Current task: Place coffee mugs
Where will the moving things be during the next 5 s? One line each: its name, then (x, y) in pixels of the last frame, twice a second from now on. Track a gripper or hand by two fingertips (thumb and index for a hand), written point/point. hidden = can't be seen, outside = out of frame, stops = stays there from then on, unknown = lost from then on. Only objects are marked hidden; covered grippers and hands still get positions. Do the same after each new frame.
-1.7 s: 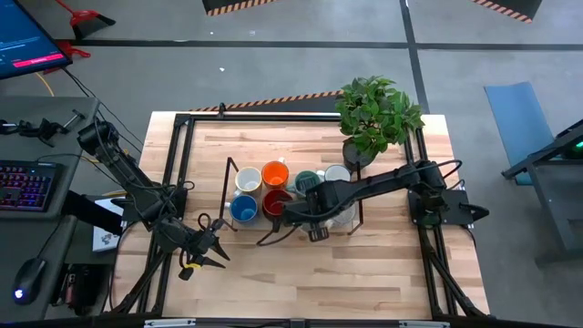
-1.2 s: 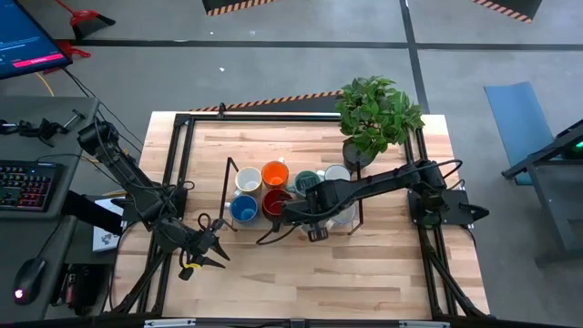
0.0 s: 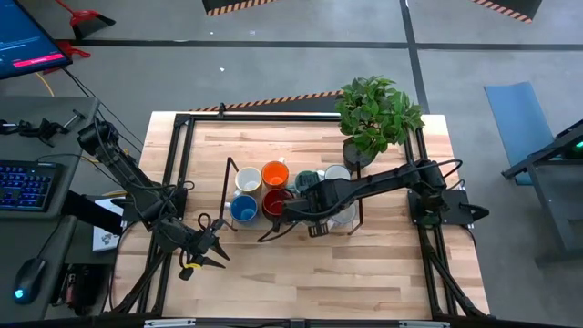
plain white mug: (341, 211) (341, 211) (341, 211) (341, 211) (341, 211) (341, 211) (341, 211) (342, 210) (345, 209) (352, 210) (353, 210)
robot's right gripper: (308, 206)/(307, 200) (307, 204)/(306, 198) (307, 203)/(306, 197) (305, 218)/(304, 211) (335, 268)/(333, 261) (331, 276)/(329, 269) (309, 286)/(307, 280) (314, 266)/(312, 260) (334, 242)/(332, 236) (341, 260)/(338, 254) (343, 264)/(339, 258)

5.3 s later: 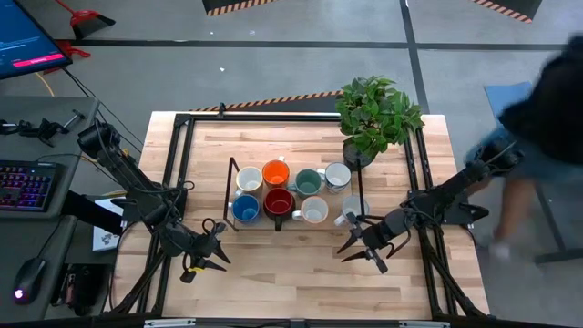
robot's right gripper: (341, 261)/(338, 255) (339, 260)/(336, 254) (353, 230)/(353, 223) (349, 220)/(349, 214) (349, 221)/(349, 215) (347, 222)/(347, 216) (339, 218)/(339, 212) (346, 212)/(346, 206) stops

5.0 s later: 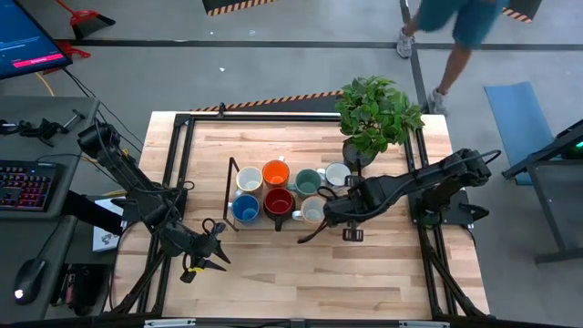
hand on the right: outside (426, 46)/(420, 47) (466, 151)/(461, 149) outside outside outside outside outside outside outside outside
robot's right gripper: (345, 211)/(345, 210) (343, 212)/(344, 211) (339, 213)/(339, 212) (342, 211)/(342, 210) (340, 212)/(340, 210) (337, 212)/(337, 210) (339, 208)/(339, 207) (341, 216)/(341, 214) (334, 277)/(333, 275) (321, 285)/(320, 283) (338, 274)/(337, 273)

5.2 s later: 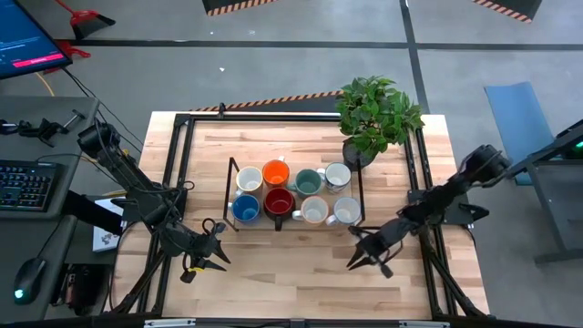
robot's right gripper: (347, 269)/(346, 268) (365, 260)/(364, 259) (369, 261)/(368, 259) (369, 253)/(368, 252) (367, 241)/(366, 240) (366, 226)/(365, 225) (366, 215)/(365, 213) (369, 211)/(368, 209) stops

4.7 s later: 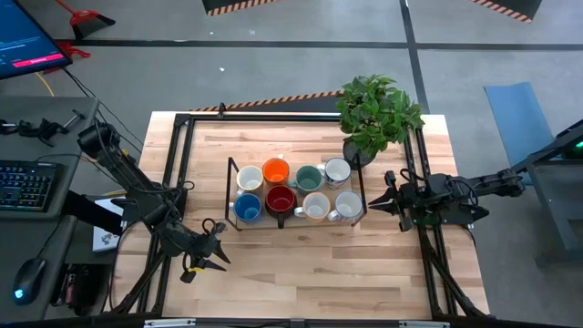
robot's left gripper: (230, 265)/(226, 270) (230, 265)/(226, 270) (234, 262)/(231, 268) (227, 237)/(223, 244) (227, 187)/(225, 194) (220, 170)/(218, 177) (219, 181)/(217, 187) (221, 185)/(219, 192) (228, 192)/(226, 198) stops

